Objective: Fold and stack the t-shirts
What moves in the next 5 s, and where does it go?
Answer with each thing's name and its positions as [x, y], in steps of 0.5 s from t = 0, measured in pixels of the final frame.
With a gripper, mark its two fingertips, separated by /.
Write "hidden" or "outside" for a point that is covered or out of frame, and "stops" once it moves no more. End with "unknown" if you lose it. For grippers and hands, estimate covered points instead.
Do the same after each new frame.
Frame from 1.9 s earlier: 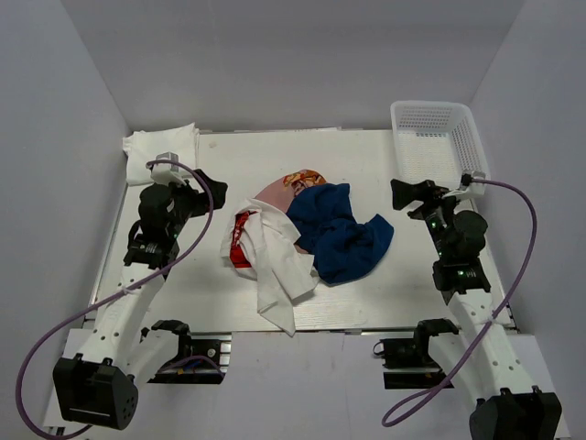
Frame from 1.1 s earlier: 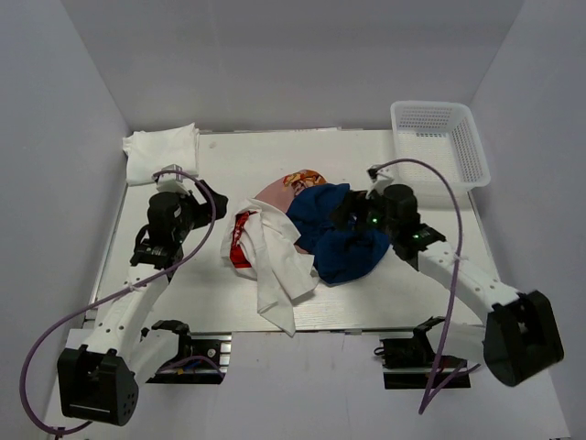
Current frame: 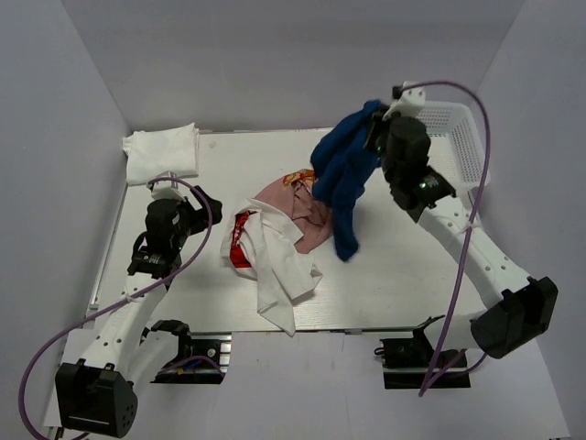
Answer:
blue t-shirt: [346, 169] [421, 104] [436, 146] [436, 153] [436, 153] [436, 153] [436, 153] [436, 153] [436, 153] hidden [436, 153]
pink t-shirt with orange print: [301, 209] [301, 209] [301, 209] [301, 209] [301, 206] [300, 203] [321, 121] [401, 82] [433, 137] [442, 144] [442, 144]
white Coca-Cola t-shirt: [269, 258] [269, 258] [269, 258] [269, 258] [270, 257] [270, 257] [275, 253] stops
robot's left gripper: [193, 212]/[219, 202] [190, 216]/[216, 204] [186, 220]/[209, 203] [194, 226]/[217, 209] [202, 219]/[225, 204] [201, 217]/[223, 202] [205, 222]/[227, 209] [211, 225]/[234, 213] [230, 236]/[251, 227] [255, 274]/[273, 267] [265, 276]/[265, 276]
robot's right gripper: [371, 120]/[375, 121] [460, 25]/[464, 26] [433, 106]/[462, 112] [324, 145]/[348, 138] [295, 197]/[317, 191] [301, 197]/[301, 197] [317, 85]/[319, 84] [437, 26]/[439, 26] [450, 93]/[467, 98] [403, 112]/[431, 119] [322, 199]/[345, 197]

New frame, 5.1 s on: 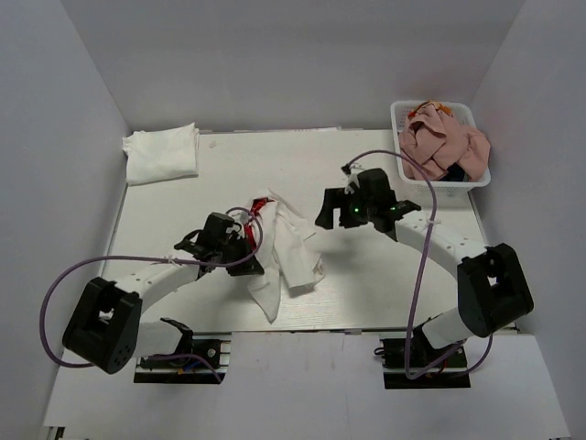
white Coca-Cola t-shirt: [277, 249] [271, 245] [270, 237] [278, 206] [290, 178] [286, 224] [293, 248] [289, 239] [289, 238] [294, 243] [296, 247]
robot's left gripper: [263, 271]/[263, 271] [240, 249]/[240, 249] [229, 239]/[229, 239] [178, 164]/[178, 164] [68, 140]/[68, 140] [120, 97]/[120, 97] [198, 168]/[227, 158] [207, 216]/[235, 206] [222, 256]/[248, 246] [216, 217]/[241, 208] [219, 189]/[246, 184]
robot's right gripper: [316, 221]/[338, 218] [300, 244]/[322, 236] [304, 230]/[304, 230] [379, 121]/[379, 121] outside [574, 67]/[574, 67] [391, 145]/[421, 143] [350, 172]/[378, 169] [336, 197]/[361, 196] [328, 264]/[354, 261] [300, 279]/[325, 264]

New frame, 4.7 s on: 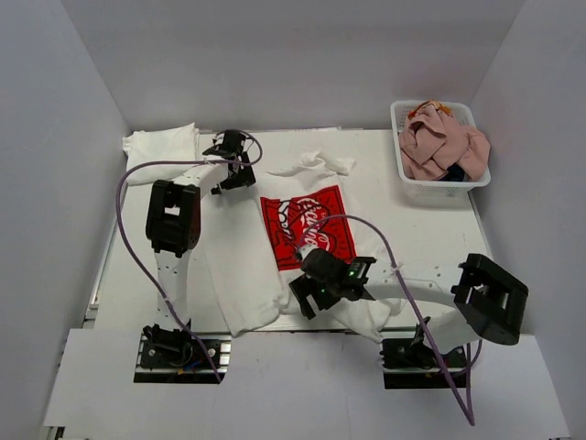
white Coca-Cola t-shirt: [295, 246] [298, 248] [299, 249] [276, 241] [274, 240] [274, 241] [280, 244] [279, 248] stops
robot's left gripper: [221, 192]/[246, 186] [218, 215]/[245, 208] [222, 240]/[248, 231] [187, 227]/[212, 216] [212, 203]/[238, 195] [233, 225]/[258, 220] [248, 231]/[273, 230] [242, 240]/[270, 237] [213, 256]/[242, 246] [222, 238]/[250, 231] [222, 239]/[249, 232]
robot's right gripper: [304, 311]/[326, 296] [313, 243]/[342, 236] [337, 174]/[365, 179] [348, 230]/[375, 232] [334, 186]/[357, 188] [326, 203]/[343, 202] [354, 222]/[354, 222] [328, 210]/[328, 210] [268, 244]/[287, 233] [300, 214]/[323, 212] [308, 212]/[325, 214]

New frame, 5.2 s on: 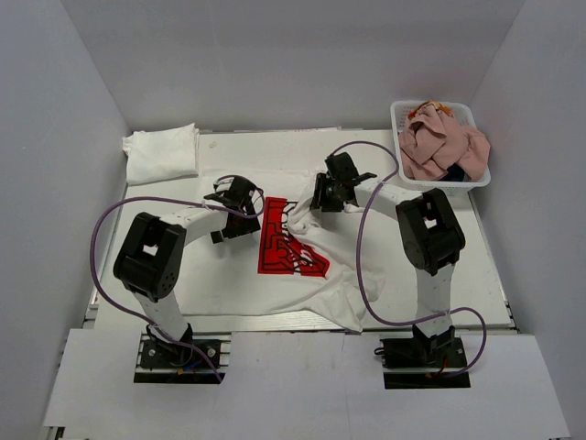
white Coca-Cola t-shirt: [277, 247] [279, 241] [281, 238] [282, 237] [283, 238] [286, 240] [288, 242] [289, 239] [286, 229] [284, 220] [283, 220]
robot's left gripper: [223, 239]/[249, 231] [221, 237]/[247, 228] [214, 232]/[239, 222] [218, 230]/[244, 224] [221, 234]/[247, 228] [220, 237]/[247, 230] [221, 217]/[248, 211] [222, 203]/[247, 198] [197, 186]/[221, 178] [207, 184]/[231, 177] [206, 242]/[231, 230]
robot's right gripper: [312, 208]/[322, 209] [339, 198]/[339, 198] [388, 175]/[399, 174] [359, 218]/[387, 216] [372, 247]/[372, 247] [385, 270]/[399, 276] [368, 217]/[396, 225] [354, 205]/[379, 208] [339, 173]/[362, 171] [338, 164]/[362, 161] [335, 250]/[360, 244]

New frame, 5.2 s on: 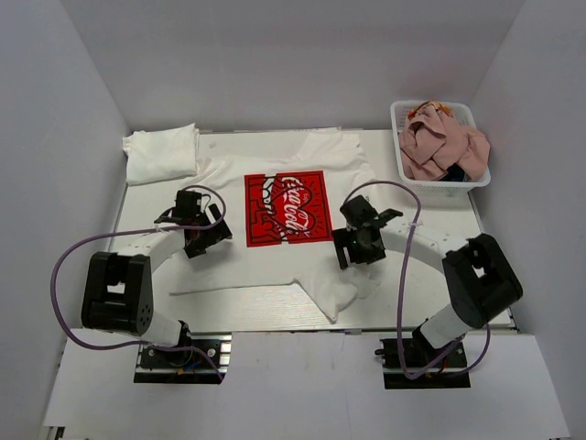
white Coca-Cola t-shirt: [282, 220] [282, 220] [281, 221] [281, 222] [282, 224] [281, 225] [282, 224] [287, 212] [293, 200] stops
robot's left gripper: [206, 250]/[230, 237] [203, 248]/[226, 233] [201, 246]/[225, 232] [201, 246]/[225, 232] [200, 246]/[224, 232] [199, 246]/[224, 232] [195, 221]/[221, 210] [200, 208]/[225, 199] [203, 200]/[228, 191] [186, 266]/[207, 244] [189, 282]/[200, 269]
robot's right gripper: [342, 267]/[366, 262] [362, 308]/[362, 308] [346, 298]/[372, 297] [342, 297]/[352, 296] [360, 324]/[379, 325] [341, 278]/[371, 279] [340, 226]/[367, 230] [342, 194]/[367, 199] [338, 185]/[363, 184] [348, 201]/[374, 207] [373, 228]/[398, 241]

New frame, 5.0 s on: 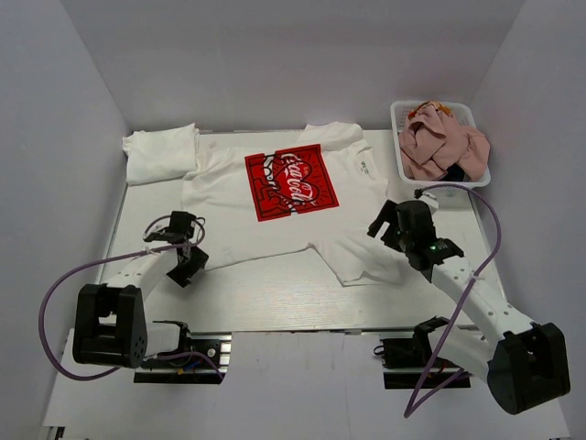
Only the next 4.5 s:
white Coca-Cola t-shirt: [293, 200] [293, 200] [293, 200] [293, 201] [296, 205] [300, 210] [298, 204] [294, 194] [293, 190] [293, 189]
robot's left gripper: [189, 281]/[201, 266] [189, 279]/[198, 267] [194, 269]/[194, 269] [194, 270]/[194, 270] [198, 275]/[198, 275] [203, 274]/[203, 274] [198, 256]/[198, 256] [192, 238]/[192, 238] [188, 226]/[190, 223] [182, 227]/[201, 207]
robot's right gripper: [372, 227]/[397, 239] [376, 249]/[403, 257] [368, 264]/[396, 269] [381, 271]/[408, 280] [388, 289]/[388, 289] [391, 292]/[391, 292] [378, 235]/[378, 235] [370, 185]/[370, 185] [357, 159]/[358, 160] [340, 173]/[364, 181]

